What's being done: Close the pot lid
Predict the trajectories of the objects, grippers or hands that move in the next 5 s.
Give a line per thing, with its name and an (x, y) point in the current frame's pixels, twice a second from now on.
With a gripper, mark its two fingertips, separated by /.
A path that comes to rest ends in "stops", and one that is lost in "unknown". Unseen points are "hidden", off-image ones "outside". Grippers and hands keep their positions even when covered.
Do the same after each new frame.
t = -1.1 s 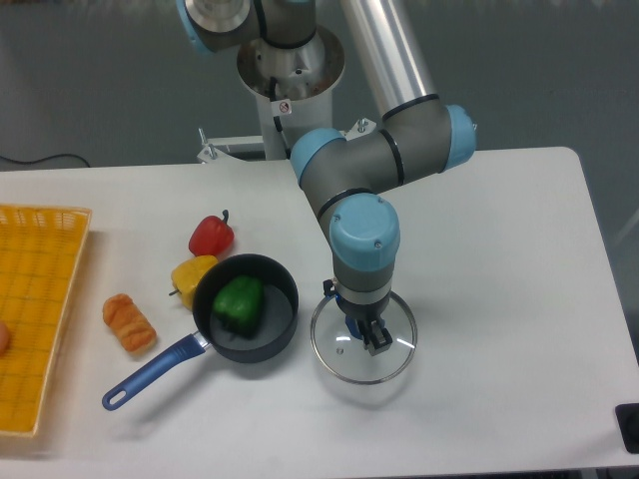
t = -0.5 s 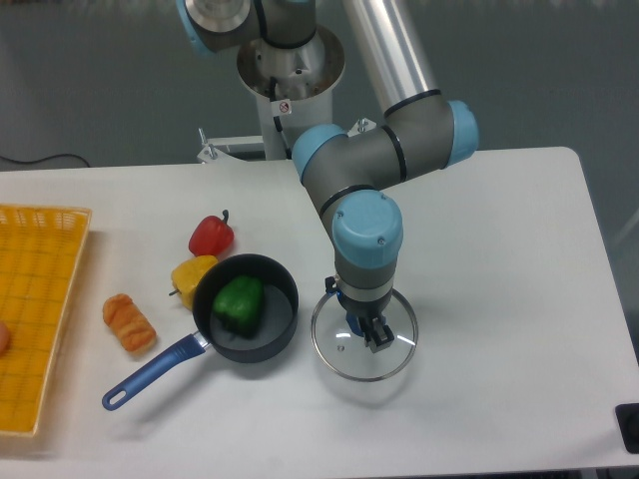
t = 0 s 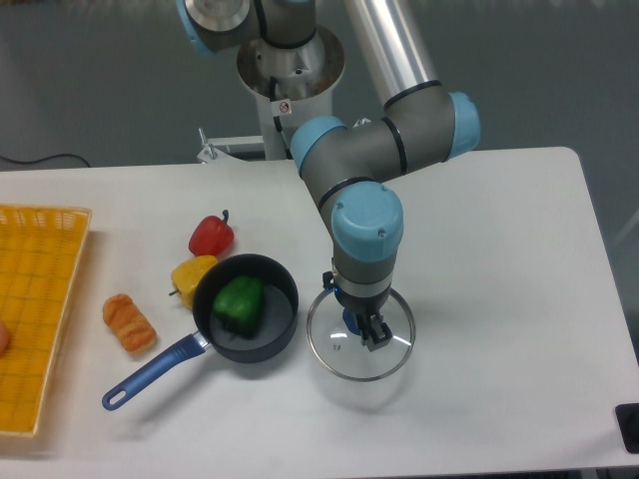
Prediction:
glass pot lid with blue knob: (360, 333) (353, 325) (320, 319) (287, 314) (270, 308) (260, 304) (256, 304) (252, 304) stops
gripper: (366, 337)/(351, 308) (359, 330)/(344, 300) (325, 326)/(312, 296) (288, 322)/(276, 291) (271, 316)/(260, 286) (260, 312)/(250, 282) (260, 311)/(249, 281) (252, 313)/(241, 282) stops

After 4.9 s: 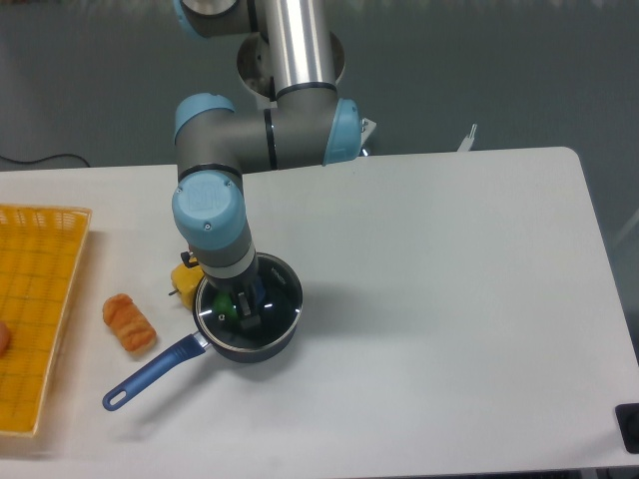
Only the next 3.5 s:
gripper: (248, 310)/(238, 280) (247, 309)/(237, 279) (247, 310)/(237, 279) (246, 310)/(235, 279) (242, 311)/(231, 280) (242, 312)/(231, 281) (244, 319)/(227, 270) (253, 322)/(233, 273)

